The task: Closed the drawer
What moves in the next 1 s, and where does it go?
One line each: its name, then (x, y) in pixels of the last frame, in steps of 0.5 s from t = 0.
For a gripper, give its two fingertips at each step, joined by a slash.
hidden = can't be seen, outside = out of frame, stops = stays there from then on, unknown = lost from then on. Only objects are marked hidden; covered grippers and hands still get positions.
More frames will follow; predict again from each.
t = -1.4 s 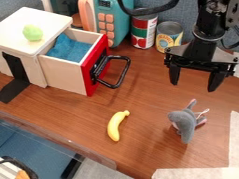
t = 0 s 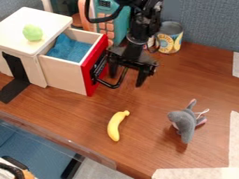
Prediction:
wooden drawer with red front and black handle: (78, 62) (78, 62) (59, 58)
black robot gripper: (112, 78)/(138, 87) (113, 79)/(128, 84) (97, 78)/(105, 80)

